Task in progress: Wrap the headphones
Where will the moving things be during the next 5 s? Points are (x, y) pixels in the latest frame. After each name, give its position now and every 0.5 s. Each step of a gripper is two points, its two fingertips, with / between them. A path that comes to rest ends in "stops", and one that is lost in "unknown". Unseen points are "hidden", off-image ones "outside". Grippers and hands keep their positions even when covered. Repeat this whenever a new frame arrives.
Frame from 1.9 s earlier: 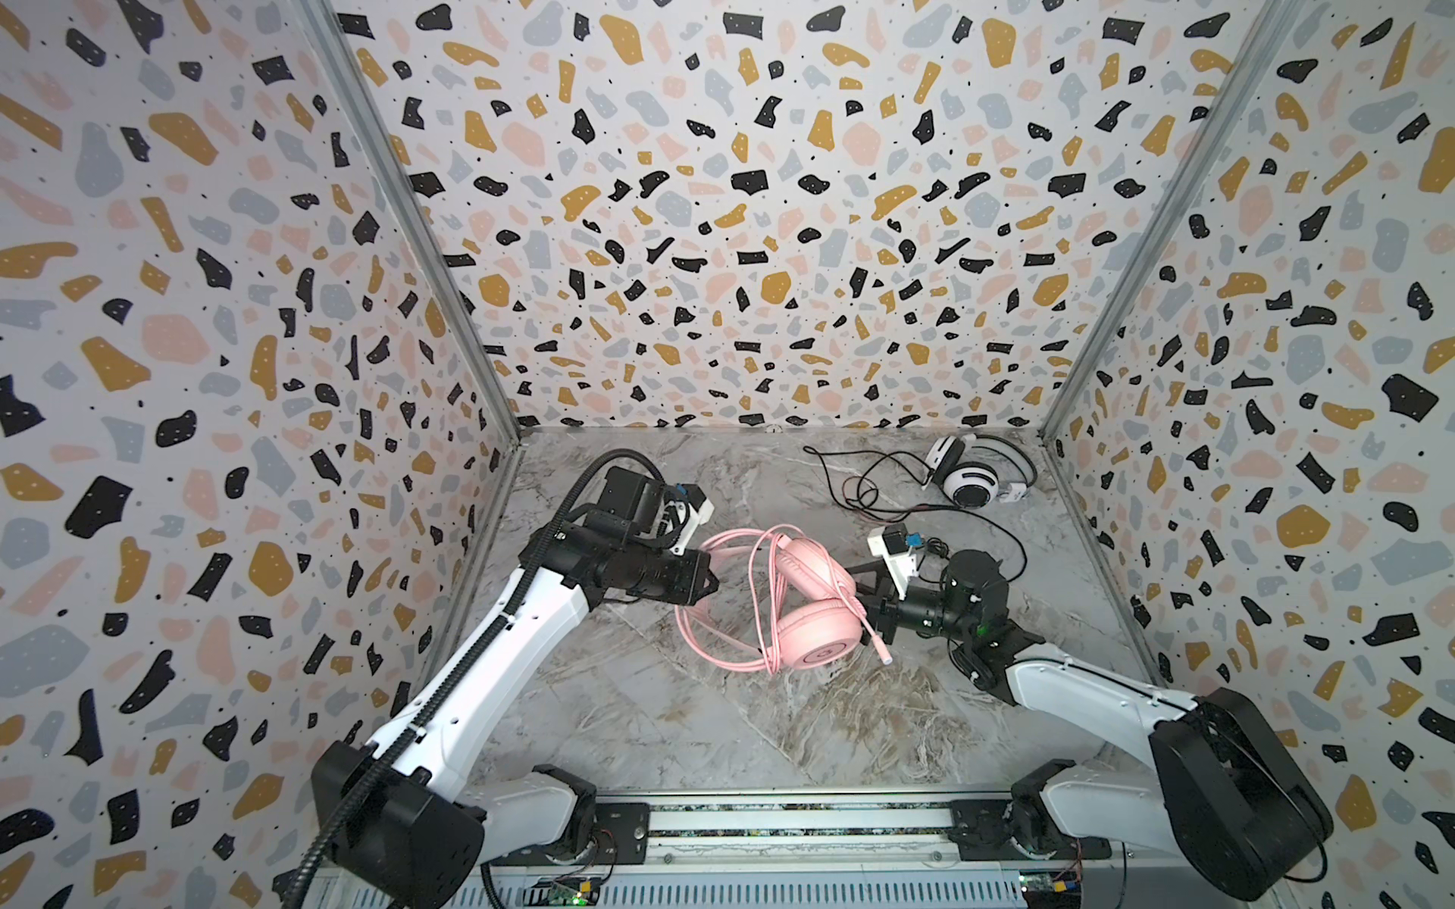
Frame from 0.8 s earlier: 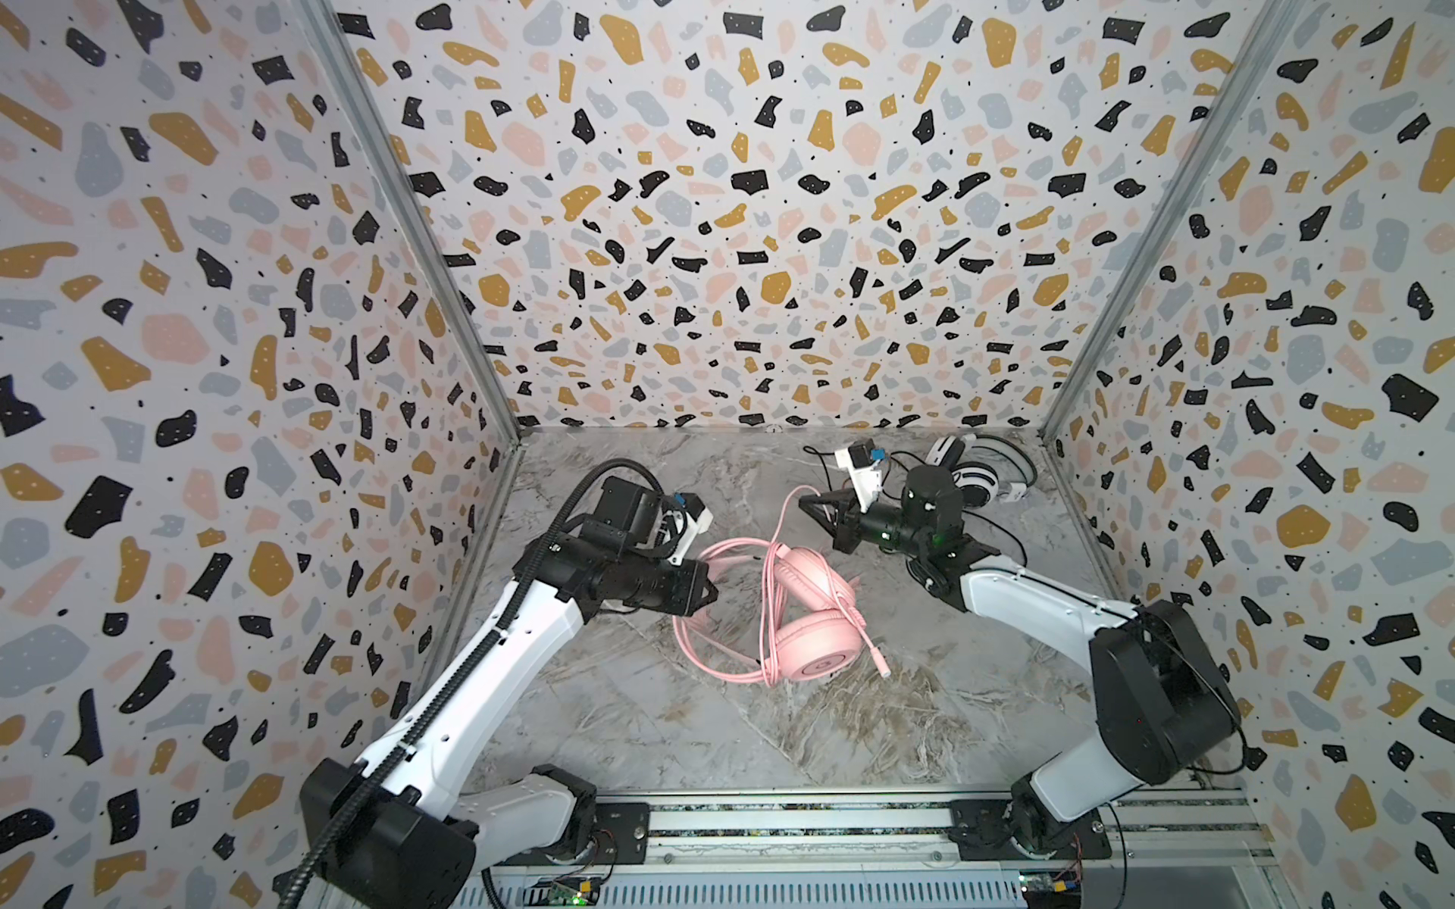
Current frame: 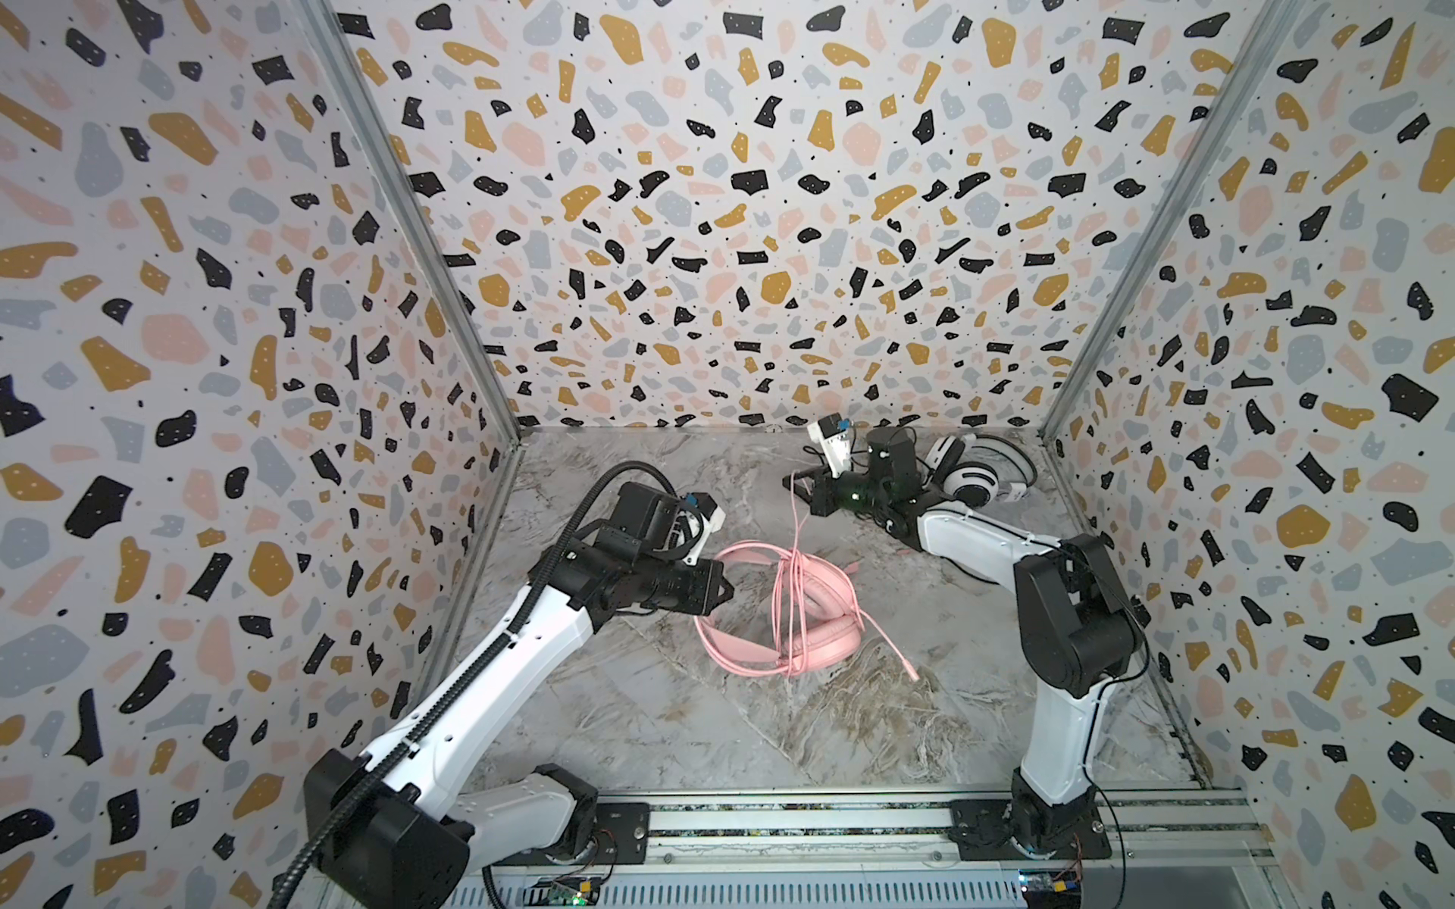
pink headphones: (789, 611) (816, 569) (833, 536) (826, 504) (773, 463) (728, 462) (706, 481) (710, 526) (741, 562) (755, 577) (763, 589)
robot's left gripper: (734, 590)/(737, 590) (750, 558)/(752, 558) (764, 528)/(766, 528) (760, 502)/(761, 502) (712, 462)/(714, 462) (670, 463)/(672, 462) (644, 482)/(646, 481) (627, 529)/(629, 528) (666, 549)/(668, 549) (689, 562)/(692, 562) (706, 568)/(707, 569)
robot's right gripper: (786, 480)/(786, 480) (782, 540)/(783, 540) (770, 549)/(771, 547) (763, 583)/(764, 582) (782, 628)/(783, 627) (796, 626)/(797, 626) (809, 612)/(810, 612) (823, 594)/(824, 593) (810, 567)/(811, 566) (777, 551)/(778, 550) (773, 540)/(774, 539)

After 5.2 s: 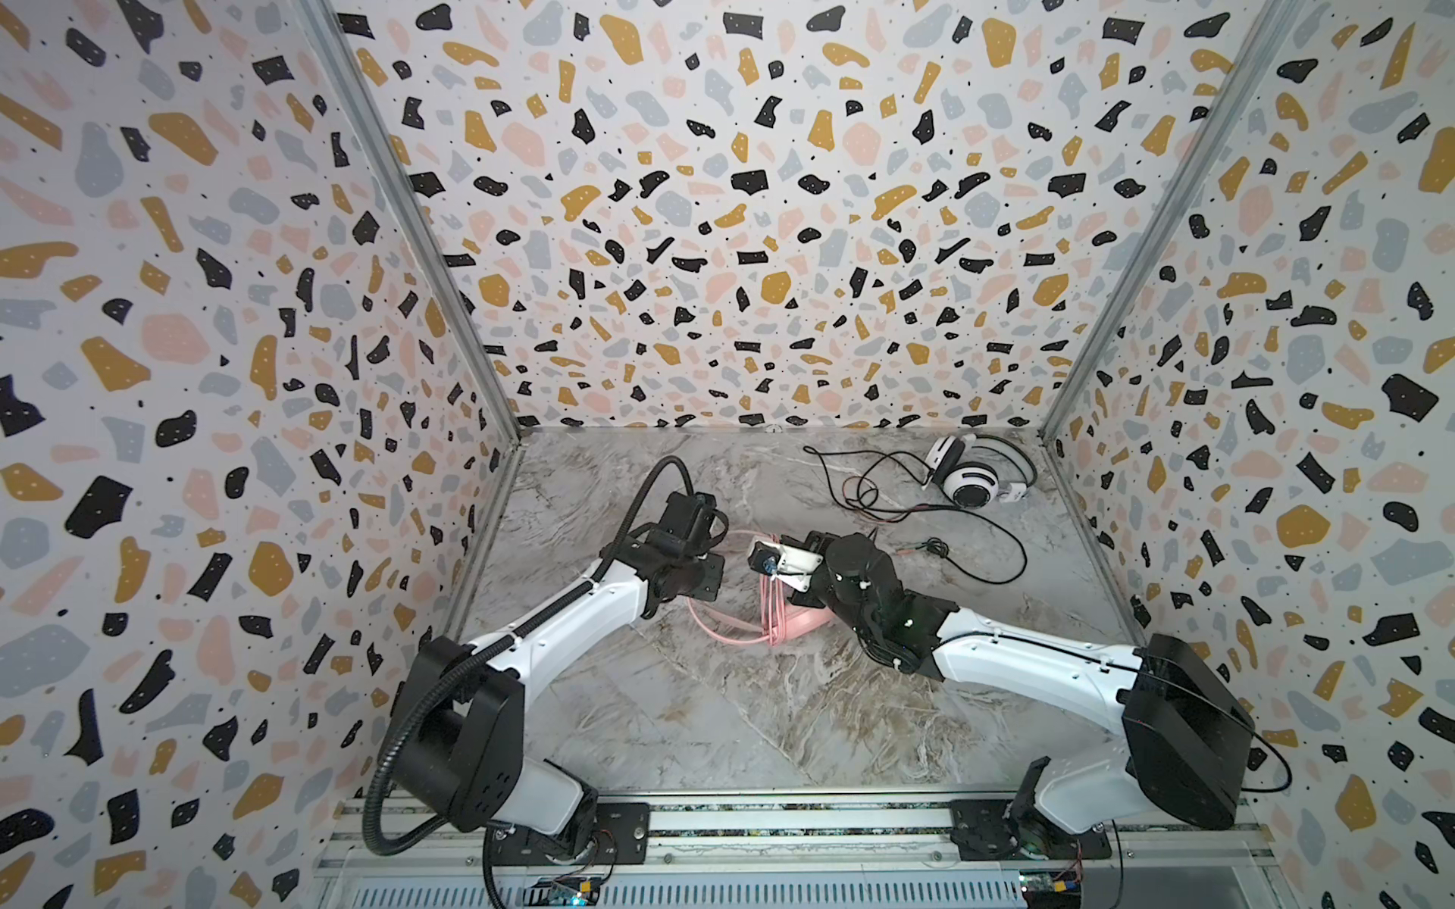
pink headphones: (766, 593) (768, 588) (771, 590) (774, 573) (778, 581) (777, 576) (773, 558) (765, 565) (775, 618) stops
robot's left gripper: (707, 568)/(709, 569) (713, 570)/(715, 570) (716, 573)/(718, 574) (716, 562)/(717, 563) (722, 572)/(724, 572) (719, 571)/(721, 571) (709, 555)/(711, 555) (701, 554)/(703, 555) (712, 593)/(714, 594) (718, 588)/(721, 589) (730, 590)/(732, 591)
robot's right gripper: (782, 535)/(782, 533) (780, 520)/(781, 519) (769, 529)/(770, 528) (769, 494)/(770, 493) (771, 485)/(772, 484) (759, 467)/(760, 465) (791, 463)/(791, 462) (795, 484)/(796, 482) (795, 480)/(798, 477) (786, 531)/(788, 529) (803, 540)/(812, 532)

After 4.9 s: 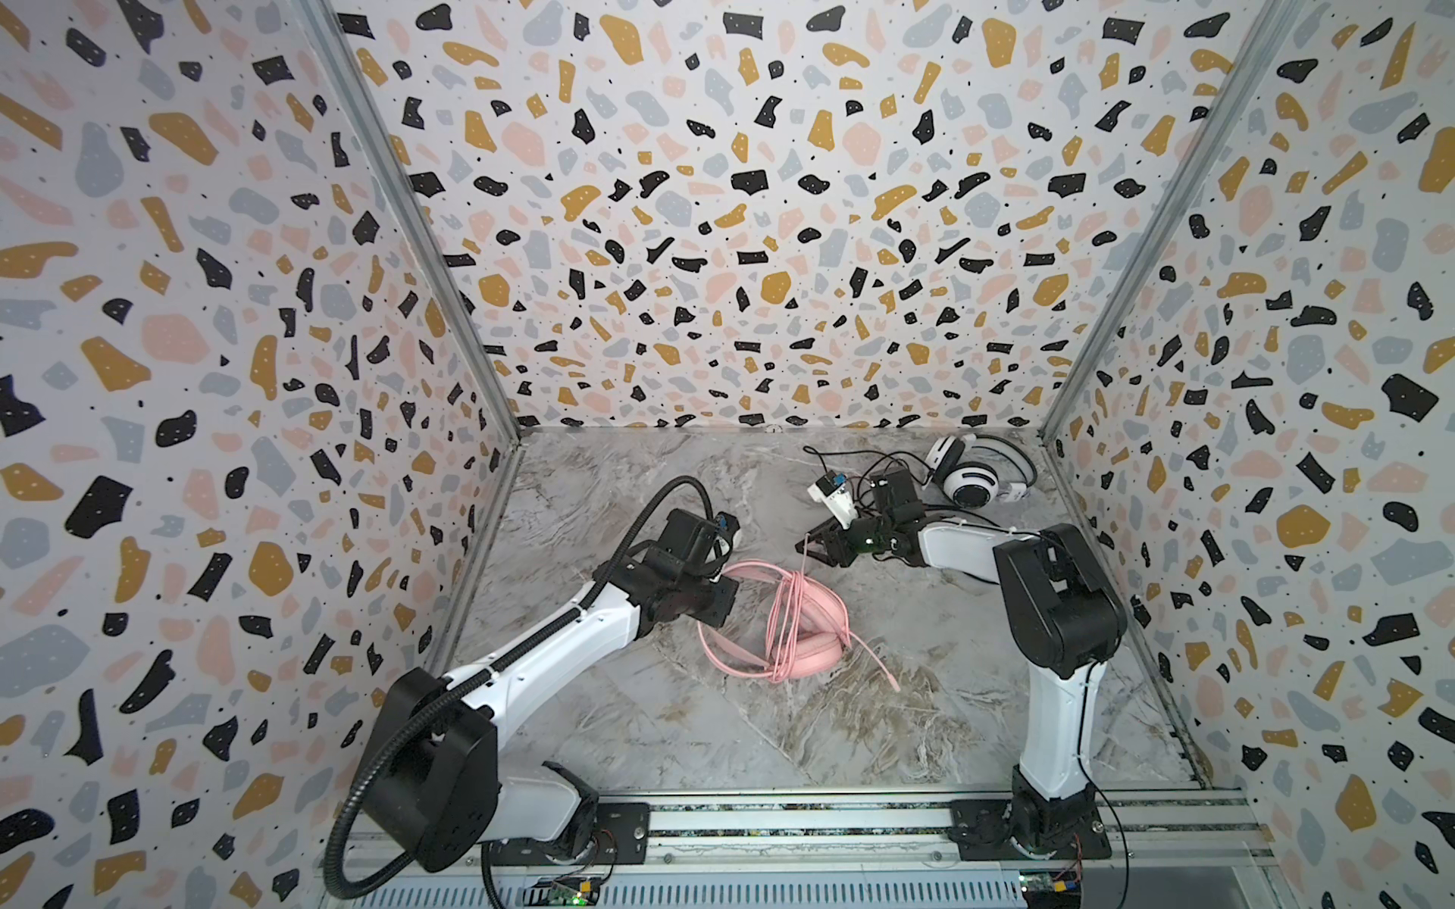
pink headphones: (782, 625) (791, 595) (763, 571) (715, 538) (696, 514) (699, 507) (691, 495) (664, 495) (614, 495) stops
robot's left gripper: (729, 589)/(731, 590) (734, 571)/(736, 572) (705, 558)/(707, 557) (648, 542)/(650, 541) (647, 525)/(648, 523) (656, 516)/(657, 515) (643, 510)/(644, 509) (618, 513)/(619, 512) (571, 522)/(572, 521) (553, 530)/(576, 503) (531, 527)/(570, 492)
robot's right gripper: (799, 543)/(807, 534) (818, 539)/(832, 528) (859, 541)/(882, 539) (872, 594)/(903, 593) stops

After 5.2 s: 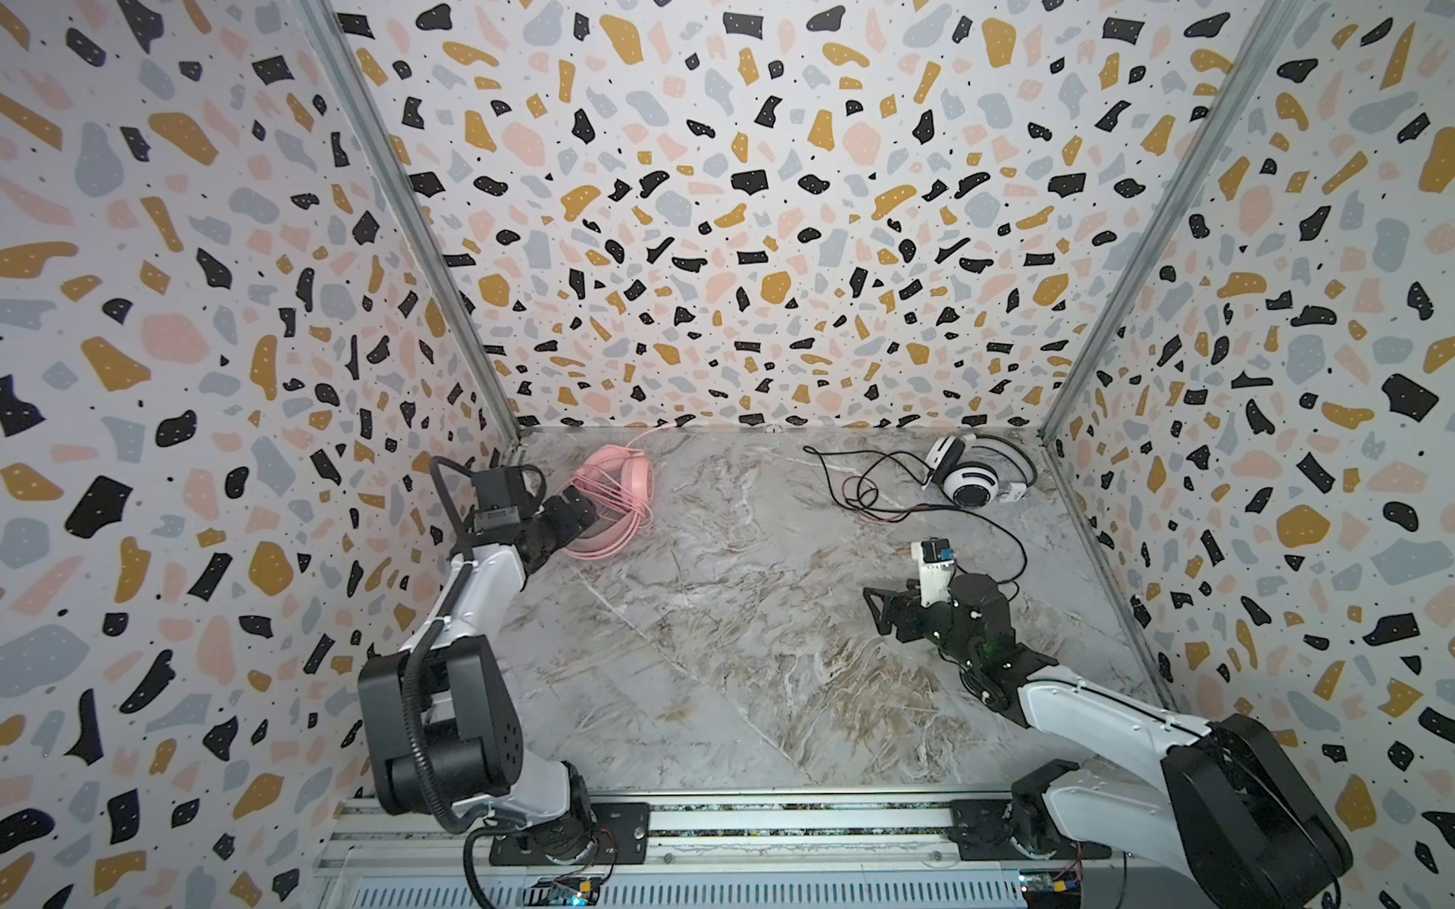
black and white headphones: (978, 473) (978, 473) (978, 473) (978, 475) (978, 479) (949, 470) (869, 529) (825, 577) (820, 584) (816, 594) (776, 564)
robot's left gripper: (550, 533)/(590, 501) (577, 555)/(621, 531) (573, 544)/(618, 523) (574, 547)/(618, 526) (570, 547)/(616, 526) (574, 545)/(615, 527) (660, 523)/(704, 521) (739, 519)/(784, 531) (753, 527)/(787, 539) (761, 538)/(762, 539) (726, 527)/(728, 527)
robot's right gripper: (865, 587)/(903, 580) (921, 510)/(960, 520) (993, 449)/(1022, 478) (1029, 466)/(1041, 503) (1012, 483)/(1014, 490) (1015, 464)/(1019, 470) (885, 486)/(894, 484) (849, 519)/(857, 516) (824, 521)/(833, 516) (821, 523)/(831, 518) (847, 516)/(894, 497)

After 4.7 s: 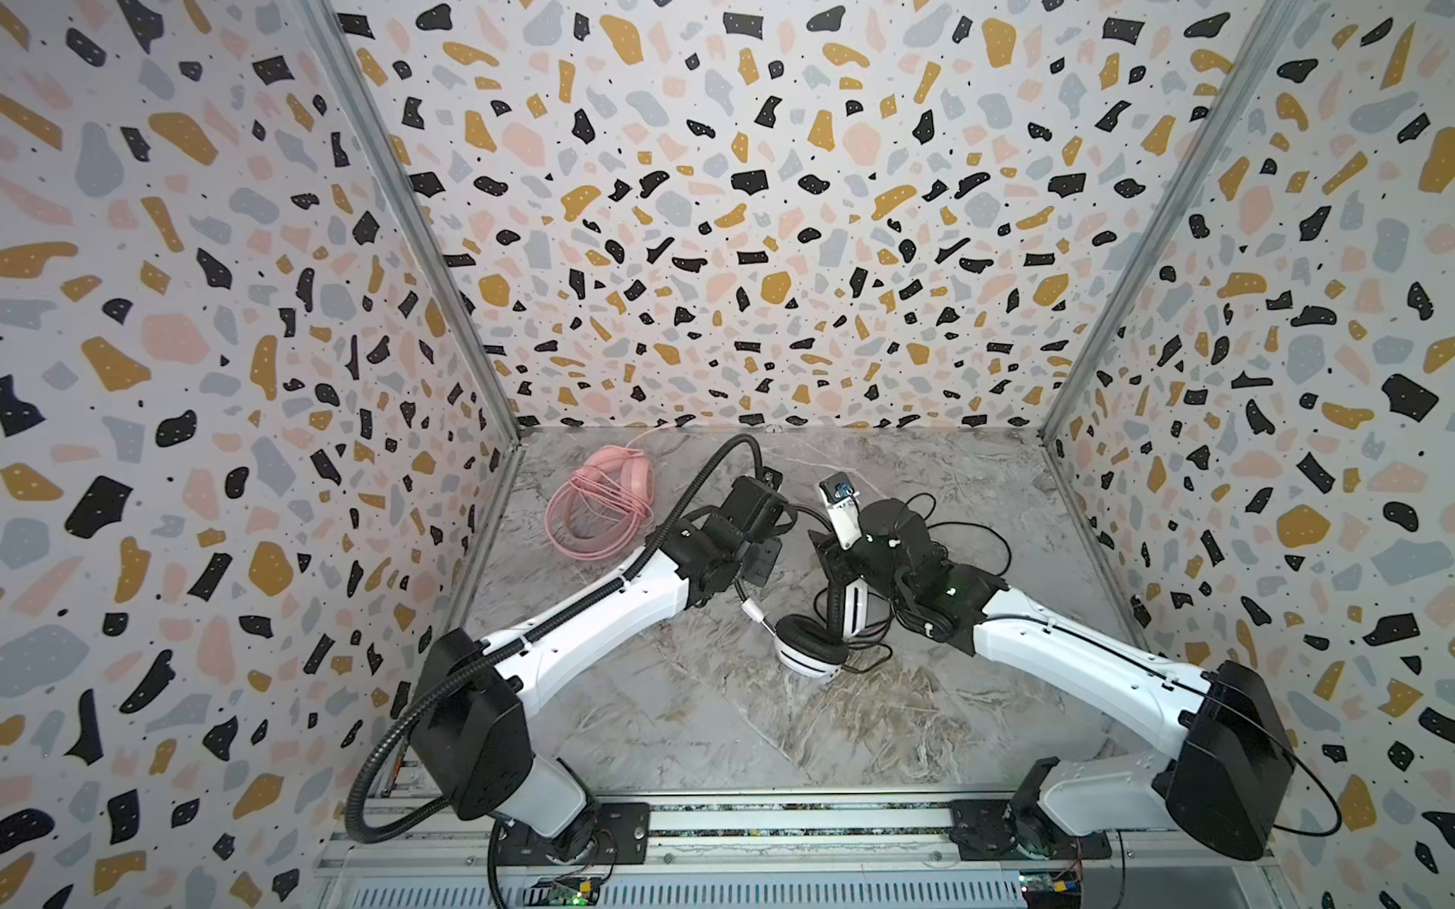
black and white headphones: (812, 600) (753, 541) (755, 457) (755, 425) (755, 427) (729, 414) (663, 382) (598, 350) (557, 339) (604, 363) (725, 425)
robot's left gripper: (753, 538)/(755, 539) (697, 507)/(700, 507) (697, 437)/(699, 437) (699, 407)/(701, 407) (703, 410)/(705, 410) (704, 410)/(706, 410) (640, 391)/(642, 390) (554, 377)/(555, 375) (506, 363)/(507, 362) (517, 369)/(518, 367) (670, 411)/(672, 411)
robot's right gripper: (808, 529)/(839, 513) (894, 524)/(939, 514) (859, 582)/(892, 574) (849, 570)/(879, 559) (800, 578)/(818, 554) (757, 564)/(765, 545) (821, 596)/(822, 596) (874, 615)/(874, 615) (901, 622)/(902, 622) (910, 619)/(911, 619) (860, 573)/(860, 573)

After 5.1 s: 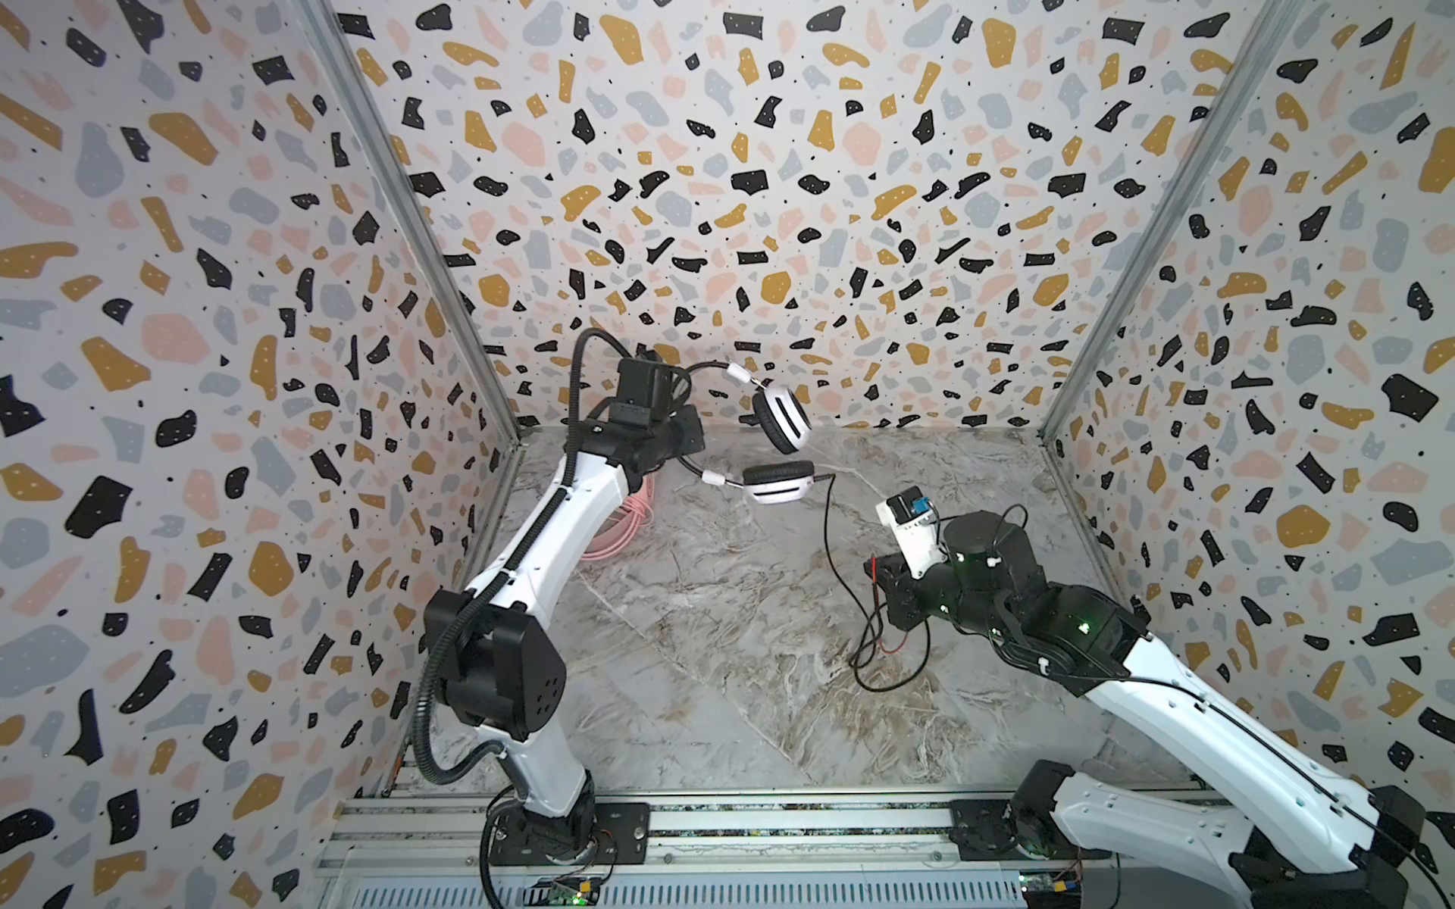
black and white headphones: (753, 439) (814, 509) (827, 539) (841, 569) (843, 573) (842, 573) (839, 573) (838, 575) (841, 586) (867, 630) (853, 619)
robot's left gripper: (689, 426)/(690, 426) (754, 484)/(756, 484) (795, 536)/(797, 536) (796, 535)/(798, 536) (798, 534)/(800, 534) (796, 532)/(797, 532) (796, 534)/(798, 534) (791, 535)/(792, 536) (802, 541)/(803, 541) (837, 582)/(838, 582) (835, 575)/(836, 575)
robot's right gripper: (862, 566)/(863, 566) (869, 529)/(870, 529) (881, 481)/(882, 481) (946, 440)/(947, 440) (964, 428)/(965, 428) (962, 411)/(963, 411) (1018, 393)/(1019, 393) (1118, 377)/(1119, 377) (1089, 378)/(1090, 378) (1019, 384)/(1020, 384) (998, 444)/(998, 444)

